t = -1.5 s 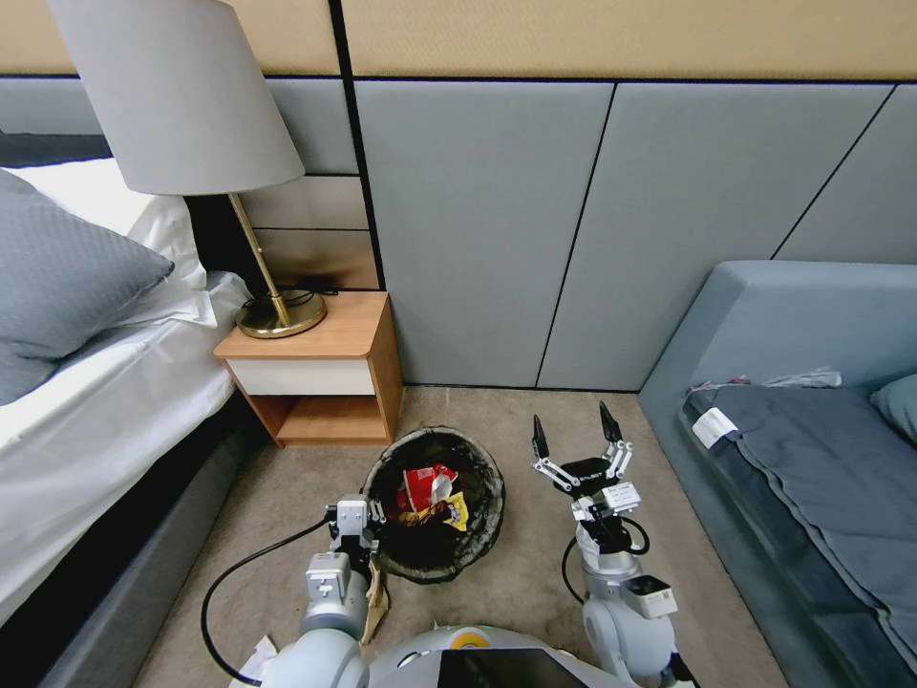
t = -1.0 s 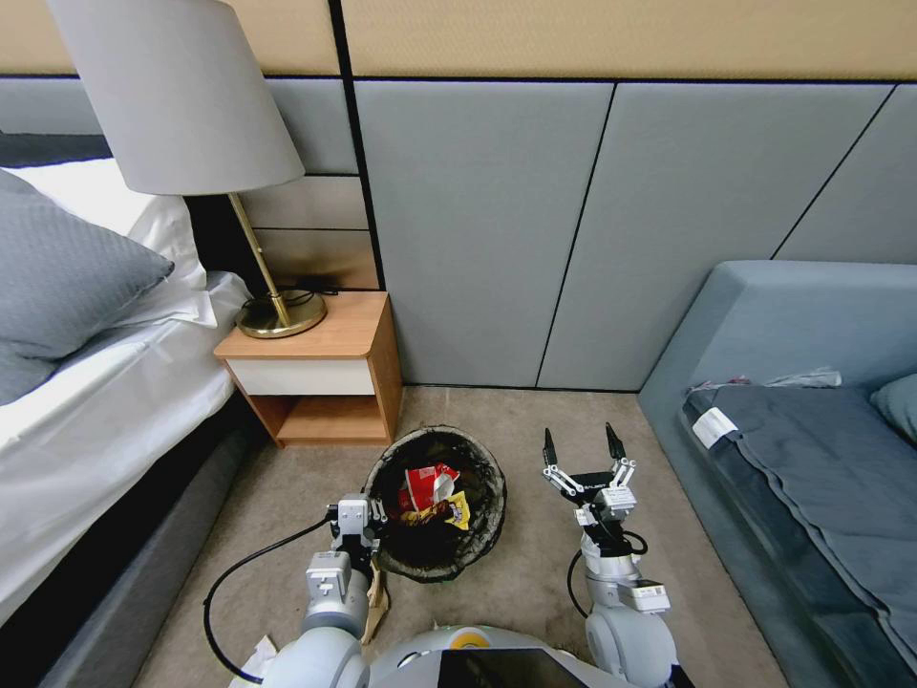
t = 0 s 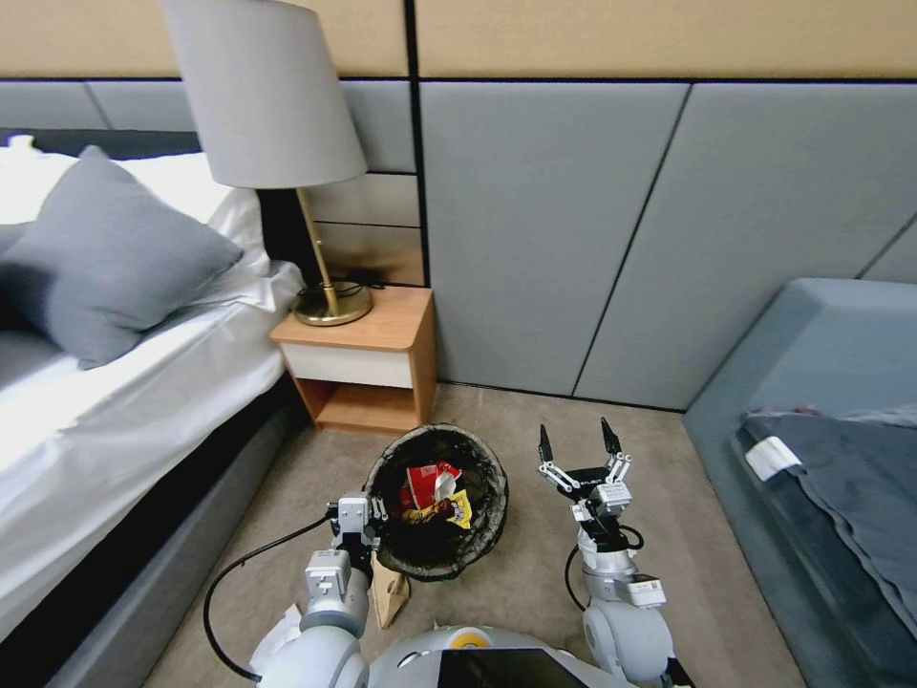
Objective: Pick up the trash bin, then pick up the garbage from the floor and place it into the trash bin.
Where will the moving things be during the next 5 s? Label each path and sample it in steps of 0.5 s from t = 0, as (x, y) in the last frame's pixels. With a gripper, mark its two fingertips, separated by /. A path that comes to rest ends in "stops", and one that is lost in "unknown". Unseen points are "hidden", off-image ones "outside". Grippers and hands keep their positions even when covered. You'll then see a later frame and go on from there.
gold and silver snack wrapper: hidden hidden hidden (520, 510) (520, 510) (520, 510) (520, 510) (520, 510) (520, 509) (520, 505) (518, 490)
brown paper bag: (388, 586) (403, 580) (417, 573) (426, 569) stops
white tissue: (279, 638) (294, 626) (309, 615) (318, 608) (318, 608) hidden hidden hidden hidden (318, 608) (318, 608)
robot's right gripper: (600, 421)/(541, 428) (597, 420)/(539, 429) (596, 418)/(538, 427) (598, 415)/(539, 426) (583, 416)/(534, 433) (553, 451)/(520, 475) (532, 487)/(508, 516) (529, 496)/(508, 525) (535, 493)/(512, 516) (523, 503)/(512, 514) (520, 505)/(520, 505)

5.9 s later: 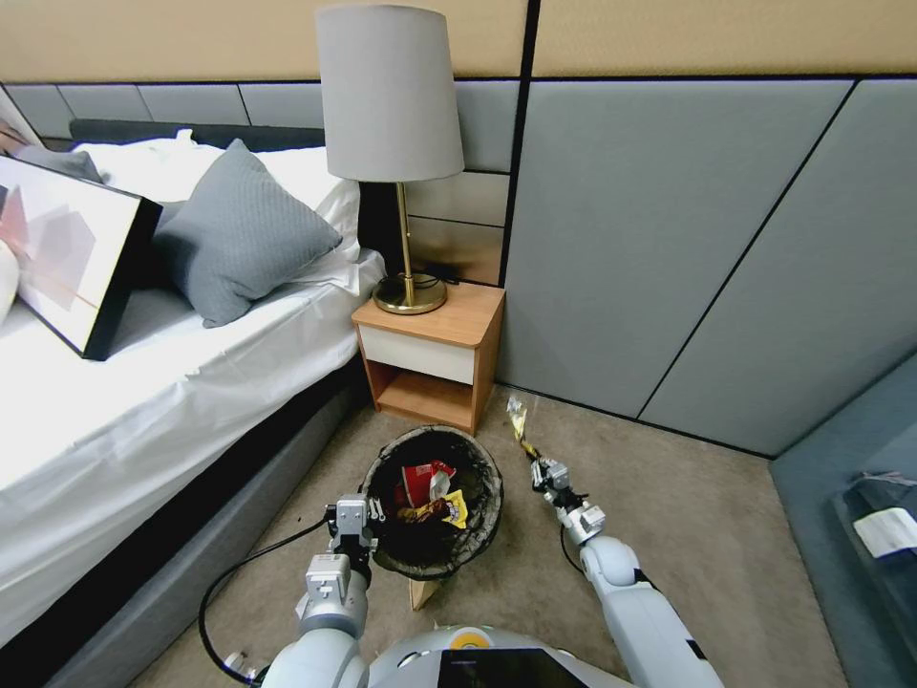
gold and silver snack wrapper: (523, 427) (525, 365) (434, 414) (427, 438) (420, 462) (418, 476) (421, 484) stops
robot's right gripper: (526, 439)/(525, 439) (523, 372)/(523, 372) (433, 451)/(433, 451) (417, 483)/(417, 483) (426, 493)/(426, 493) (440, 483)/(423, 503) (455, 474)/(419, 520) (463, 458)/(420, 510) (546, 375)/(480, 408) (608, 404)/(543, 415) (606, 410)/(543, 420)

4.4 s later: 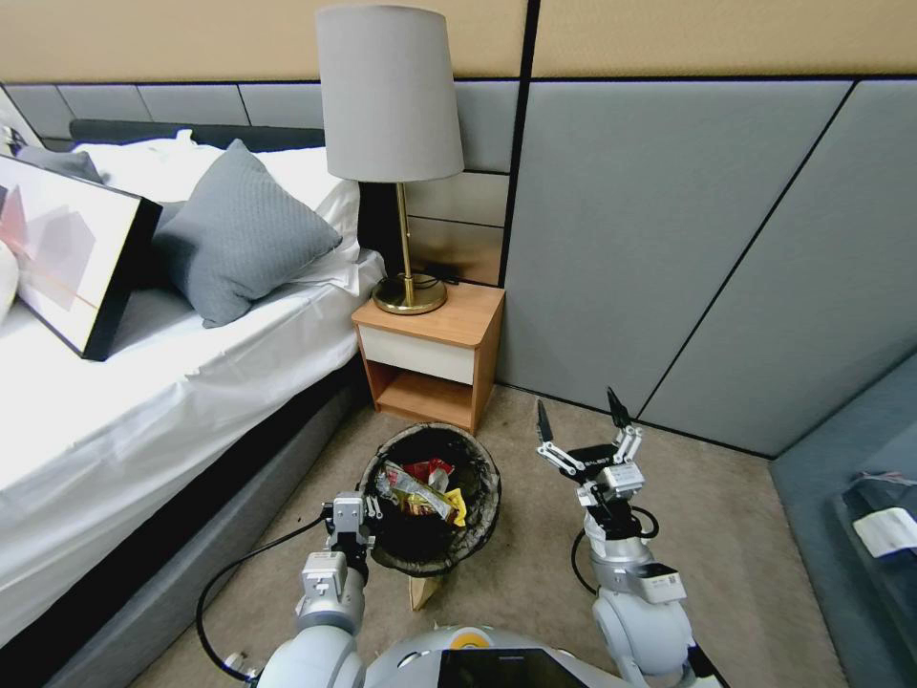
brown paper bag: (426, 569) (426, 569) (436, 566) (470, 566) (504, 566) (524, 566) stops
robot's right gripper: (608, 395)/(541, 407) (604, 412)/(542, 422) (607, 408)/(544, 417) (608, 406)/(544, 416) (605, 406)/(542, 416) (604, 406)/(541, 417) (590, 429)/(536, 434) (577, 481)/(532, 489) (577, 548)/(534, 559) (566, 568)/(527, 579) (555, 556)/(518, 564)

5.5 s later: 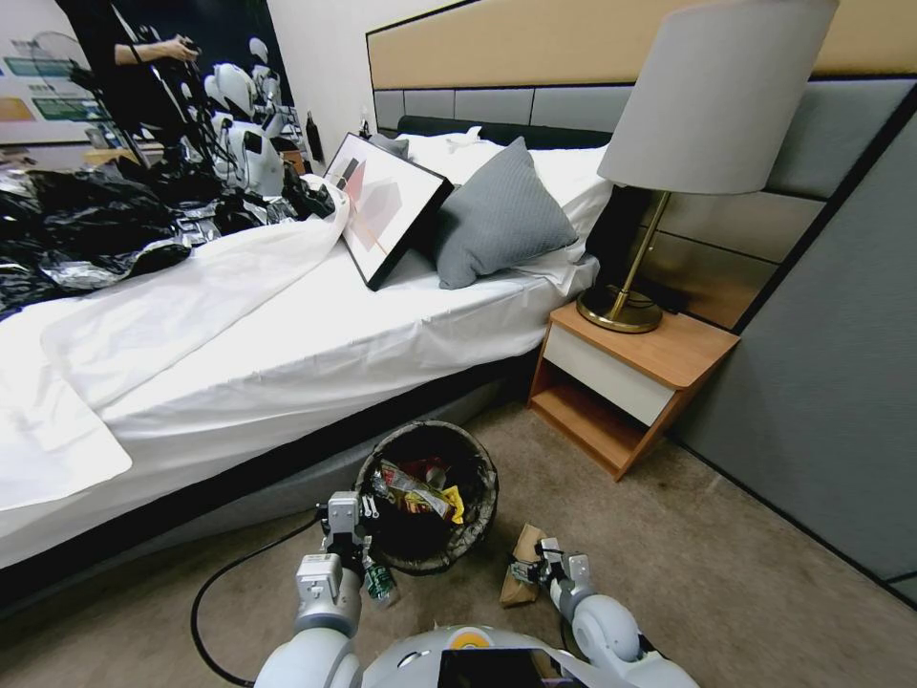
brown paper bag: (524, 566) (524, 565) (526, 563) (532, 555) (517, 471) (492, 398) (465, 421) (443, 457) (433, 478) (437, 484) (456, 476)
robot's right gripper: (544, 551)/(508, 555) (542, 550)/(518, 553) (534, 544)/(530, 544) (535, 532)/(534, 532) (524, 435)/(524, 435) (510, 371)/(510, 371) (457, 434)/(457, 434) (441, 455)/(441, 455) (438, 472)/(437, 472) (446, 471)/(425, 493) (462, 459)/(418, 505)

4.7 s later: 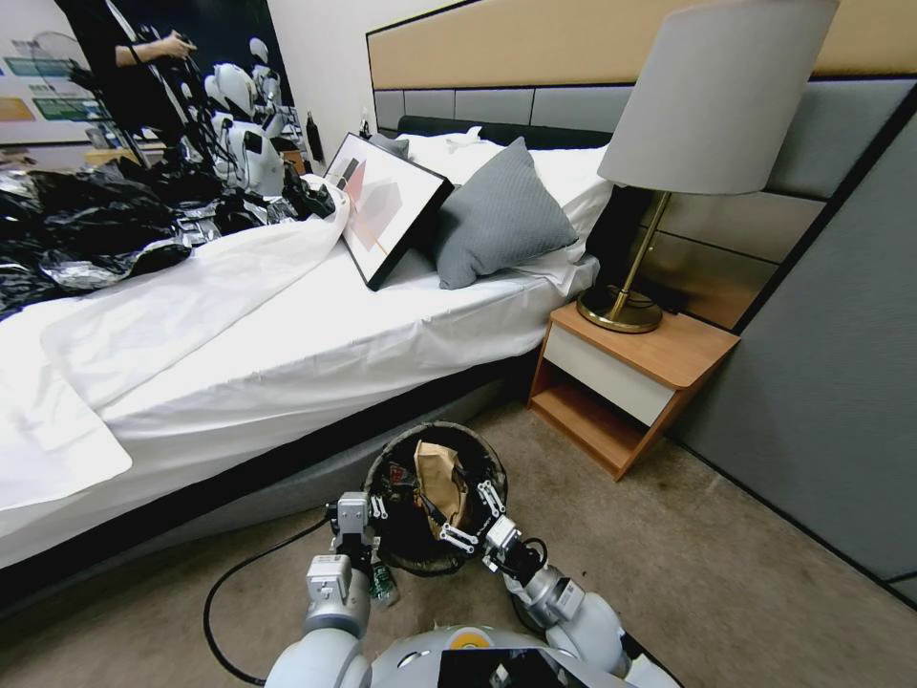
black lined trash bin: (434, 499) (434, 497) (431, 494) (425, 489) (424, 488) (423, 486) (420, 486) (416, 488) (417, 491) stops
gold and silver snack wrapper: (424, 492) (424, 491) (419, 487) (414, 482) stops
brown paper bag: (440, 484) (459, 473) (466, 469) (468, 472) (458, 477) (448, 482) (440, 486) stops
robot's left gripper: (377, 475)/(377, 475) (376, 475)/(376, 475) (373, 473)/(373, 473) (368, 469)/(368, 469) (367, 466)/(367, 466) (365, 467)/(365, 467) (361, 472)/(361, 471) stops
robot's right gripper: (453, 467)/(422, 500) (466, 453)/(420, 502) (475, 449)/(429, 497) (483, 452)/(438, 499) (482, 473)/(439, 522) (484, 477)/(439, 528) (510, 439)/(453, 491) (589, 422)/(524, 440) (601, 434)/(540, 443) stops

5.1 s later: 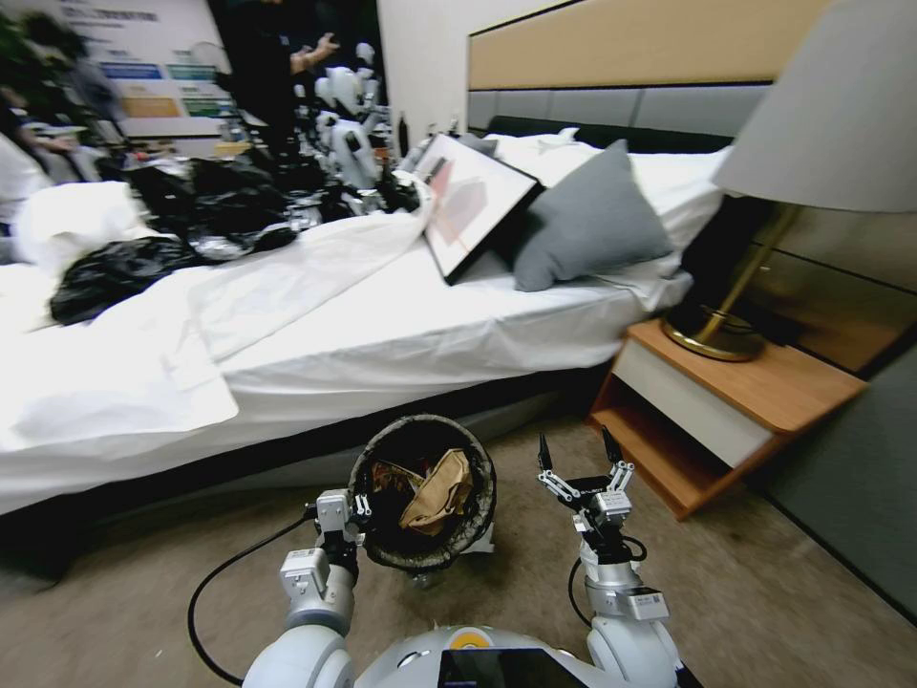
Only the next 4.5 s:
white tissue: (473, 539) (519, 546) (545, 559) (566, 569) (566, 569) (566, 569) (566, 569) (565, 569) (562, 569) (557, 566)
robot's right gripper: (601, 429)/(541, 437) (599, 425)/(539, 434) (595, 424)/(535, 433) (588, 431)/(531, 443) (568, 469)/(521, 484) (579, 521)/(539, 537) (585, 539)/(550, 557) (588, 556)/(555, 573) (582, 564)/(548, 580) (573, 566)/(549, 577)

